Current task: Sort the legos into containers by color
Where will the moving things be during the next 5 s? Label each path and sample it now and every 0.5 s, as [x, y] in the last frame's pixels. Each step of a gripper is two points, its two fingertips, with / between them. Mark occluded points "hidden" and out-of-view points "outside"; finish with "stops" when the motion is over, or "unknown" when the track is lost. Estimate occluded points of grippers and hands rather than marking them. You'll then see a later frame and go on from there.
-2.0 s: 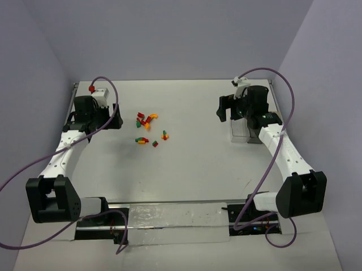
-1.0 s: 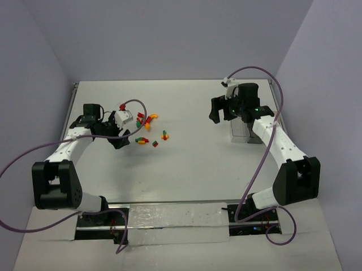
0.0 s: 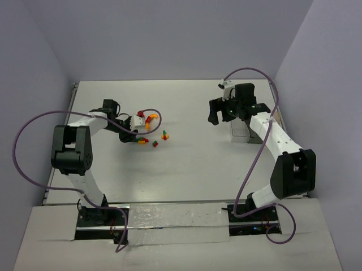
long green lego: [140, 139] [140, 140] [147, 137] [164, 141] [173, 145] [174, 146] [175, 147] [175, 143] [184, 111] [179, 106] [176, 106]
long red lego: [145, 140] [146, 140] [153, 138] [170, 142] [179, 147] [180, 148] [181, 149] [180, 146] [189, 117] [183, 113] [179, 113]
yellow lego: [141, 142] [142, 143] [149, 140] [166, 143] [175, 149] [176, 149] [176, 150] [176, 147] [184, 116] [179, 111] [175, 111]
robot's left gripper: [137, 134]/[137, 141] [139, 140]/[139, 143] [143, 140]/[143, 141] [166, 139]/[166, 140] [172, 145]/[172, 146] [173, 146]/[173, 147] [174, 146]/[173, 147] [173, 133]/[170, 151] [155, 118]/[162, 124] [163, 110]/[164, 106] [169, 111]/[170, 108]
robot's right gripper: [209, 119]/[224, 114] [208, 119]/[223, 114] [204, 121]/[216, 117] [189, 129]/[194, 129] [180, 138]/[183, 137] [178, 144]/[179, 145] [178, 146]/[178, 146] [178, 142]/[178, 143] [188, 112]/[188, 113] [182, 109]/[182, 110] [178, 108]/[179, 109]

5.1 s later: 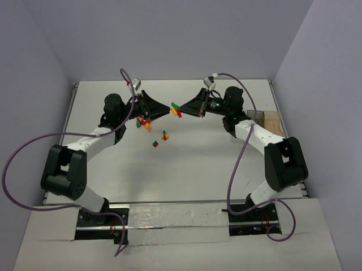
long green lego: [175, 106] [174, 108] [173, 109] [169, 108] [164, 106] [164, 107] [176, 110] [178, 115] [179, 120] [180, 128] [181, 130]
long red lego: [179, 113] [178, 115] [177, 117] [183, 116] [190, 115] [227, 107] [268, 114] [271, 128] [270, 129] hidden hidden
yellow lego: [174, 111] [173, 113] [173, 115] [169, 114] [164, 112] [163, 112] [174, 116] [175, 120] [176, 126] [176, 132] [177, 134]
robot's left gripper: [169, 111]/[170, 108] [173, 113]/[174, 110] [173, 113]/[173, 112] [173, 113]/[173, 112] [171, 114]/[171, 113] [163, 111]/[164, 110] [177, 117]/[178, 117] [176, 118]/[178, 118] [177, 122]/[178, 123] [178, 130]/[178, 132] [180, 132]/[180, 133]
robot's right gripper: [178, 108]/[179, 109] [177, 111]/[177, 112] [176, 111]/[177, 113] [176, 113]/[176, 114] [177, 114]/[178, 115] [225, 104]/[226, 105] [277, 119]/[279, 119] [271, 123]/[277, 123] [257, 110]/[265, 110] [197, 125]/[200, 123] [183, 135]/[185, 130]

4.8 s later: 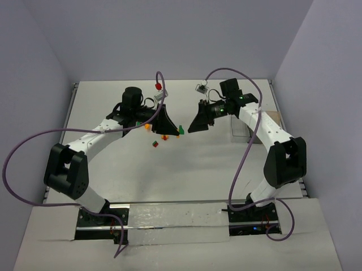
long green lego: [181, 130] [182, 130] [208, 123] hidden [256, 129] [257, 129] hidden hidden hidden hidden hidden
yellow lego: [177, 134] [178, 134] [173, 132] [171, 129] [171, 127] [172, 121] [171, 114] [170, 111] [171, 113] hidden [176, 111]
robot's left gripper: [179, 132]/[179, 133] [181, 132]/[181, 134] [178, 133]/[178, 134] [173, 128]/[173, 130] [172, 124]/[173, 125] [172, 121]/[173, 122] [172, 111]/[173, 110] [169, 109]/[170, 107] [171, 111]/[172, 109] [172, 111]/[173, 109] [168, 118]/[174, 106]
robot's right gripper: [188, 131]/[189, 127] [181, 134]/[181, 133] [194, 127]/[195, 126] [244, 126]/[246, 125] [259, 126]/[263, 126] [250, 123]/[258, 122] [198, 112]/[204, 110] [173, 113]/[180, 110] [172, 110]/[179, 108] [169, 113]/[173, 111] [174, 112]/[175, 112]

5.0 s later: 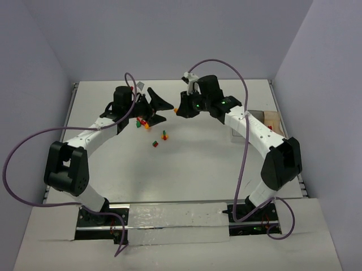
yellow lego: [176, 111] [243, 113] hidden [242, 139] stops
robot's left gripper: [166, 118]/[173, 106] [143, 109]/[157, 106] [141, 115]/[155, 117] [142, 124]/[152, 126] [154, 140]/[156, 141] [153, 140]/[155, 141] [152, 139]/[156, 141] [155, 140]/[159, 142] [155, 141]/[159, 142] [155, 143]/[158, 144] [161, 139]/[161, 139]
robot's right gripper: [178, 112]/[179, 112] [242, 115]/[244, 115] [237, 128]/[243, 127] [224, 117]/[232, 115] [210, 120]/[216, 119] [210, 121]/[216, 120] [210, 121]/[217, 120] [210, 122]/[216, 120] [210, 123]/[217, 121] [210, 123]/[217, 121] [206, 122]/[212, 121]

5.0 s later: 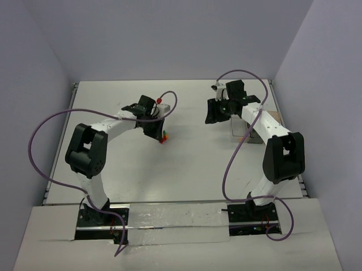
small red lego: [162, 142] [170, 125] [171, 123] [171, 122] [171, 120] [176, 123] hidden hidden hidden [269, 134] [269, 134]
small green lego: [161, 140] [168, 124] [169, 123] [169, 122] [169, 120] [165, 119] [162, 113] hidden hidden hidden [174, 126]
robot's left gripper: [161, 139]/[161, 139] [169, 118]/[169, 118] [169, 122]/[169, 122] [169, 119]/[169, 119] [170, 119]/[170, 119] [171, 121]/[171, 121] [161, 114]/[161, 113] [173, 115]/[174, 116] [174, 117]/[174, 117] [176, 119]/[176, 119] [175, 124]/[175, 124]
robot's right gripper: [206, 122]/[212, 121] [189, 117]/[195, 115] [177, 120]/[179, 119] [172, 121]/[172, 122] [171, 121]/[171, 122] [171, 123]/[171, 123] [196, 112]/[197, 113] [256, 117]/[258, 117] [270, 124]/[272, 124] [269, 123]/[279, 123] [229, 106]/[238, 102]

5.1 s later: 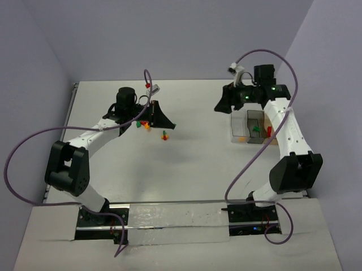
small green lego: [174, 126] [174, 121] [174, 121] hidden hidden hidden hidden hidden [256, 125] stops
robot's left gripper: [175, 126]/[175, 126] [175, 120]/[175, 120] [175, 121]/[175, 120] [175, 120]/[175, 120] [171, 125]/[173, 114] [152, 113]/[163, 108] [152, 112]/[168, 112] [151, 117]/[166, 119] [153, 121]/[164, 127] [159, 128]/[163, 133] [160, 132]/[163, 138]
robot's right gripper: [215, 109]/[222, 104] [181, 123]/[186, 113] [173, 124]/[178, 113] [173, 123]/[175, 118] [173, 123]/[175, 120] [229, 117]/[232, 115] [256, 125]/[259, 123] [254, 123]/[260, 120] [244, 120]/[256, 114] [227, 113]/[239, 106] [226, 117]/[237, 110]

